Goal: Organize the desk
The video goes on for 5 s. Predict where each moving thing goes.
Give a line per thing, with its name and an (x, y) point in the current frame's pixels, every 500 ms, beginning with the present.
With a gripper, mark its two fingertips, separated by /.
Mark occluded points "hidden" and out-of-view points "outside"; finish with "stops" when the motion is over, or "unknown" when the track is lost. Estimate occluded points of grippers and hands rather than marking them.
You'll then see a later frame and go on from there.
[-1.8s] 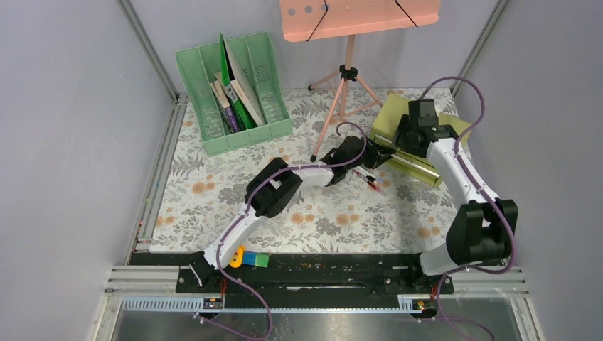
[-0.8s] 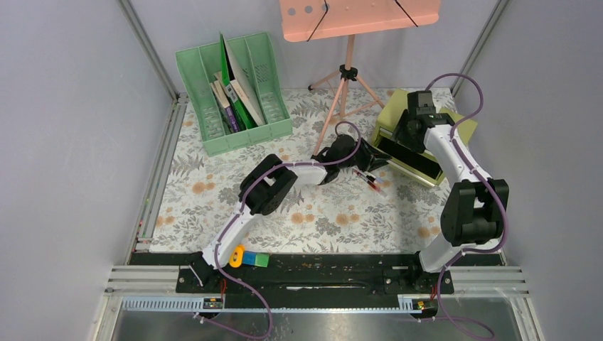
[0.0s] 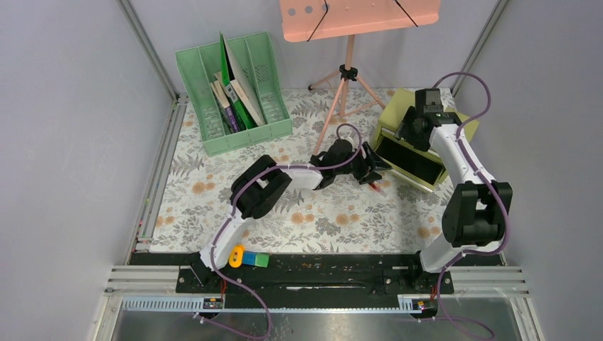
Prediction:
robot's left gripper: (382, 175)/(391, 166) (367, 173)/(376, 165) (311, 184)/(319, 174) (278, 195)/(294, 190) (236, 187)/(256, 183) (230, 198)/(248, 191) (228, 195)/(248, 187) (228, 192)/(252, 183) stops
robot's right gripper: (400, 138)/(416, 146) (404, 131)/(421, 140) (397, 157)/(413, 166) (392, 181)/(409, 188) (382, 195)/(401, 203) (369, 203)/(388, 208) (373, 195)/(393, 198) (370, 186)/(387, 187) (370, 185)/(382, 184) (369, 186)/(379, 185) (366, 186)/(374, 185)

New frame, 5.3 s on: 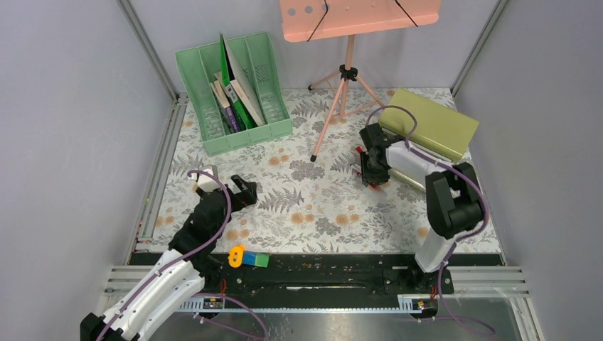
robot's right gripper: (366, 185)/(375, 185) (379, 181)/(379, 181) (386, 188)/(386, 188) (383, 192)/(383, 192) (374, 199)/(374, 199) (366, 185)/(377, 188) (363, 194)/(372, 196) (365, 195)/(365, 195) (359, 192)/(359, 192) (373, 172)/(373, 172) (385, 170)/(385, 170)

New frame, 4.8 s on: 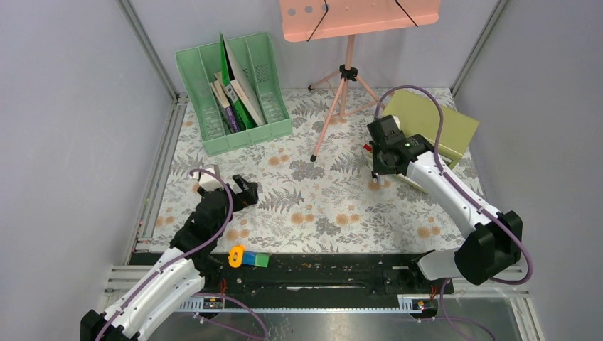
robot's right gripper: (382, 170)/(382, 170) (387, 166)/(387, 166) (395, 161)/(395, 161) (403, 159)/(403, 159) (401, 160)/(417, 154) (387, 155)/(410, 151) (374, 164)/(402, 164) (359, 168)/(384, 171) (356, 186)/(380, 191) (362, 172)/(385, 182) (368, 168)/(391, 179)

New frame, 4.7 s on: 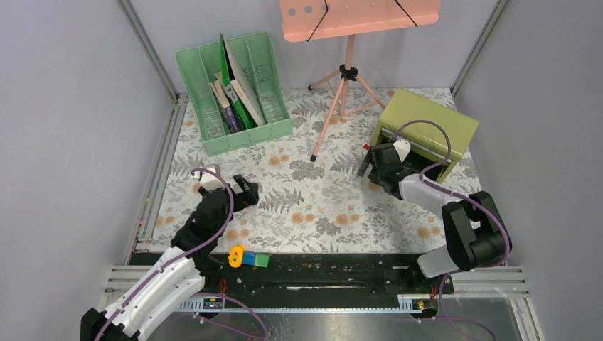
black-capped white marker: (370, 167) hidden hidden hidden (355, 167) (353, 173) (352, 180) (351, 181) (351, 177) hidden hidden
blue-capped white marker: hidden hidden hidden (362, 164) (359, 168) (358, 175) (356, 182) stops
robot's right gripper: (365, 170)/(387, 180) (366, 170)/(389, 179) (359, 168)/(376, 174) (359, 167)/(364, 168) (355, 174)/(359, 174) (351, 185)/(362, 185) (349, 190)/(356, 189) (349, 188)/(353, 187) (349, 187)/(351, 187) (356, 177)/(358, 177) (381, 177)/(383, 176)

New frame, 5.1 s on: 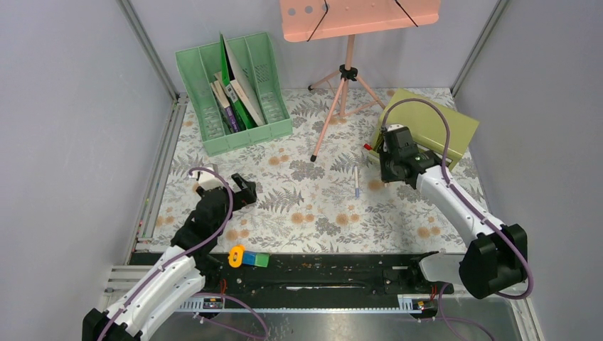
robot's right gripper: (385, 175)/(387, 175) (393, 159)/(395, 158) (403, 153)/(405, 152) (406, 154)/(418, 150) (395, 155)/(417, 150) (371, 156)/(398, 156) (359, 163)/(384, 165) (349, 180)/(366, 179) (351, 186)/(361, 185) (354, 186)/(357, 185) (353, 180)/(356, 180)

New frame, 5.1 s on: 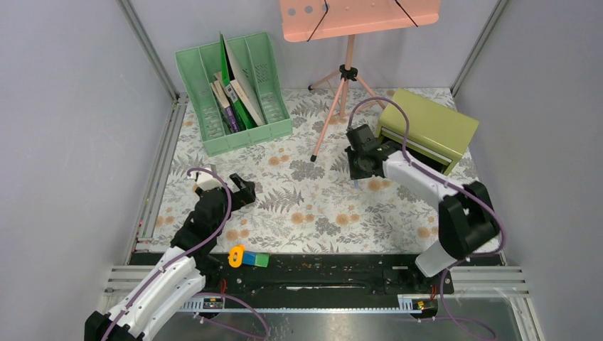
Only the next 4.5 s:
robot's right gripper: (353, 176)/(356, 175) (363, 170)/(366, 169) (381, 163)/(384, 162) (391, 161)/(394, 160) (395, 153)/(398, 152) (402, 154)/(405, 152) (394, 157)/(415, 147) (375, 153)/(401, 147) (347, 141)/(369, 139) (340, 137)/(360, 138)

